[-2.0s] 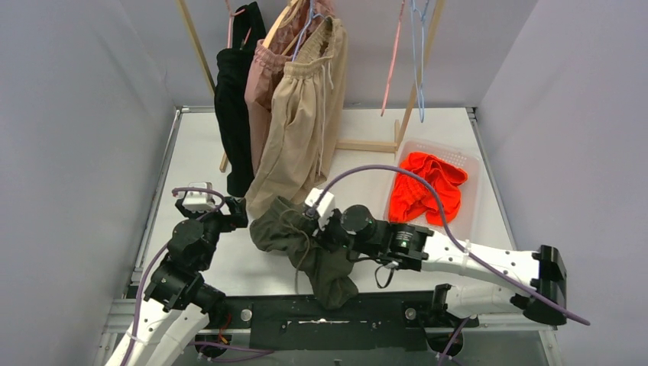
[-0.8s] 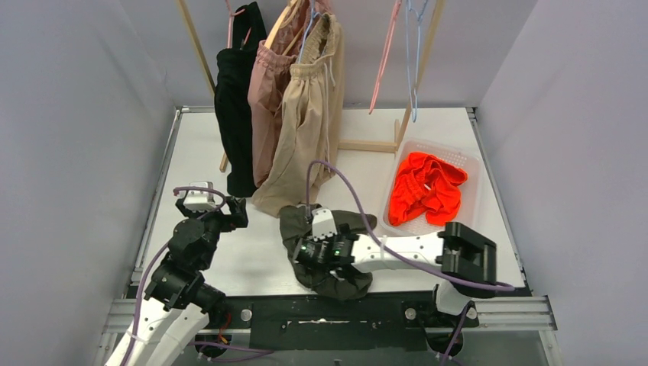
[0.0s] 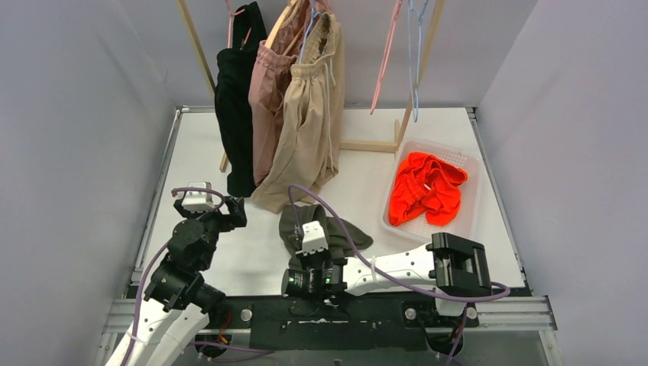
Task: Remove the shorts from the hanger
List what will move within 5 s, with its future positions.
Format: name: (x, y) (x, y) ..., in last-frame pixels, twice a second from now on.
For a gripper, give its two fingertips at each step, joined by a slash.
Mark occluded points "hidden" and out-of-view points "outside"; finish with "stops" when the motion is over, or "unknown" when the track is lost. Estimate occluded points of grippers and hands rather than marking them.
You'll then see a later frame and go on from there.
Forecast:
olive green shorts: (320, 243) (337, 233) (353, 210) (413, 196) (447, 188) (444, 183) (436, 185) (431, 187) stops
robot's right gripper: (314, 253)/(319, 252) (334, 235)/(341, 234) (360, 213)/(367, 212) (408, 192)/(415, 194) (455, 181)/(461, 184) (452, 166)/(457, 169) (434, 171)/(439, 174) (423, 180)/(427, 182) (423, 170)/(434, 177) (430, 162)/(433, 163) (423, 172)/(427, 174)

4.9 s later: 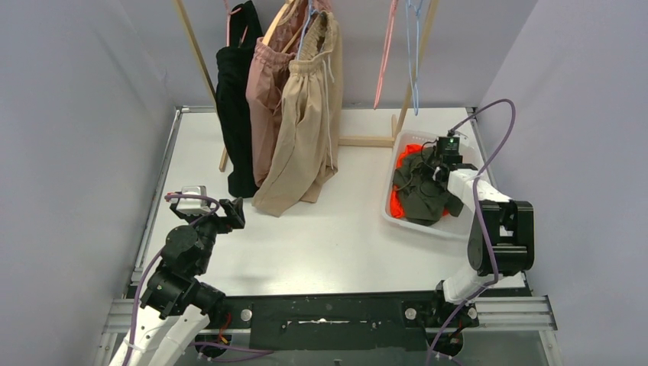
tan shorts: (306, 123) (306, 123) (306, 123) (306, 123) (306, 123) (306, 123) (306, 123) (307, 123) (317, 123) (330, 120) (337, 118)
light blue wire hanger: (309, 36) (309, 36) (309, 36) (309, 36) (309, 36) (309, 36) (309, 36) (311, 36) (327, 36) (343, 34) (356, 35)
robot's right gripper: (423, 172)/(426, 174) (432, 153)/(442, 158) (374, 185)/(392, 187) (321, 184)/(351, 180) (305, 172)/(340, 167) (295, 150)/(331, 147) (273, 103)/(313, 100) (282, 83)/(314, 86) (314, 89)/(328, 90) (328, 83)/(341, 82) (330, 73)/(343, 72)

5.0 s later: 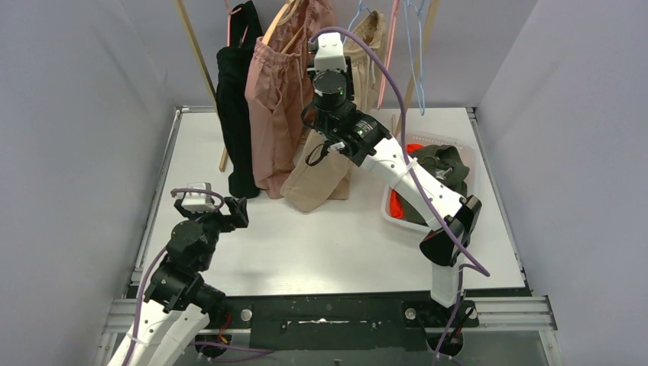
tan shorts: (337, 118) (340, 118) (343, 117) (342, 112) (341, 111) (345, 117) (345, 158) (335, 188) (320, 202) (318, 211) (325, 230)
light blue wire hanger: (356, 35) (360, 35) (361, 33) (360, 29) (348, 28) (354, 34) (342, 83) (317, 175) (308, 189) (315, 164) (313, 174)
robot's right gripper: (330, 73)/(343, 71) (329, 79)/(356, 79) (341, 54)/(371, 60) (353, 66)/(357, 66) (340, 56)/(345, 55) (351, 57)/(356, 57) (346, 122)/(351, 121) (332, 204)/(336, 202) (335, 222)/(337, 220) (344, 198)/(346, 194) (329, 203)/(332, 200)

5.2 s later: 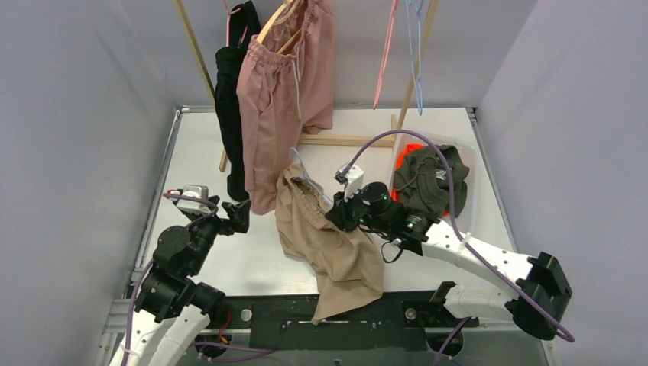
tan shorts: (328, 241) (324, 245) (319, 249) (315, 252) (315, 253) (315, 253) (315, 253) (314, 252) (311, 251) stops
light blue wire hanger: (310, 186) (297, 193) (287, 200) (276, 207) (278, 205) (279, 204) (281, 204) (279, 204) (273, 204) (268, 207) (264, 212)
robot's left gripper: (218, 195)/(249, 199) (243, 196)/(269, 207) (246, 194)/(266, 200) (254, 193)/(270, 197) (269, 191)/(277, 193) (264, 182)/(275, 185) (269, 184)/(274, 186) (272, 185)/(278, 187) (271, 188)/(272, 188) (254, 187)/(256, 187) (251, 192)/(253, 192)
robot's right gripper: (326, 215)/(329, 213) (303, 229)/(305, 226) (292, 237)/(294, 234) (292, 237)/(294, 234) (299, 237)/(301, 234) (301, 237)/(302, 234) (304, 235)/(306, 232) (306, 236)/(308, 233) (307, 230)/(314, 222) (310, 232)/(323, 221) (311, 224)/(313, 223)

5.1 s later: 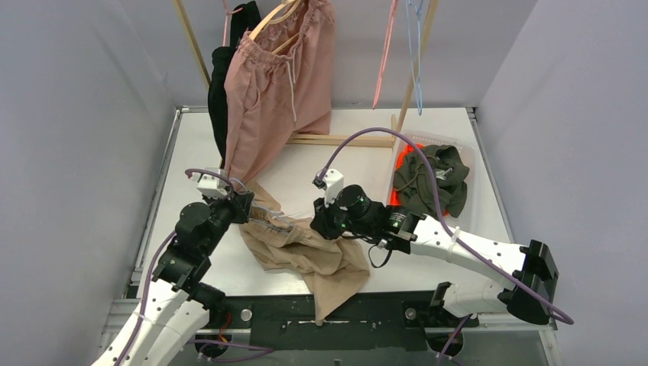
tan shorts: (307, 251) (302, 249) (305, 250) (302, 250) (293, 248) (293, 248) (293, 248) (293, 248) (298, 243) (295, 246) (290, 249)
robot's left gripper: (250, 192)/(252, 192) (245, 192)/(247, 192) (247, 192)/(249, 192) (247, 192)/(250, 192) (225, 195)/(227, 194) stops
robot's right gripper: (310, 226)/(314, 223) (308, 234)/(316, 227) (320, 222)/(322, 221) (329, 210)/(332, 209) (361, 200)/(369, 199) (304, 211)/(320, 204) (307, 217)/(321, 210) (320, 214)/(322, 214) (346, 199)/(348, 199) (343, 206)/(345, 206) (325, 212)/(334, 208)

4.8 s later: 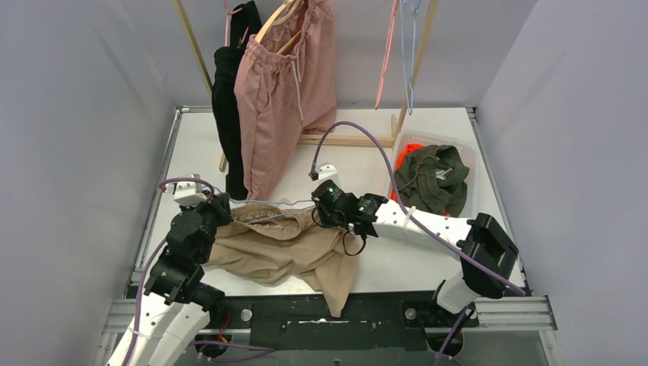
light blue wire hanger: (262, 210) (267, 211) (270, 211) (271, 213) (277, 211) (296, 204) (328, 194) (343, 162) (344, 118) (354, 75) (349, 54)
robot's left gripper: (223, 193)/(226, 193) (233, 192)/(235, 192) (242, 192)/(245, 192) (249, 193)/(251, 194) (246, 192)/(256, 194) (239, 191)/(261, 196) (229, 190)/(253, 192) (227, 190)/(251, 191) (219, 191)/(244, 190) stops
robot's right gripper: (323, 214)/(328, 212) (325, 209)/(341, 202) (321, 214)/(335, 204) (317, 228)/(321, 223) (320, 231)/(322, 229) (343, 229)/(345, 227) (373, 221)/(375, 220) (364, 190)/(367, 189) (349, 159)/(352, 158) (352, 124)/(355, 124) (354, 104)/(357, 103)

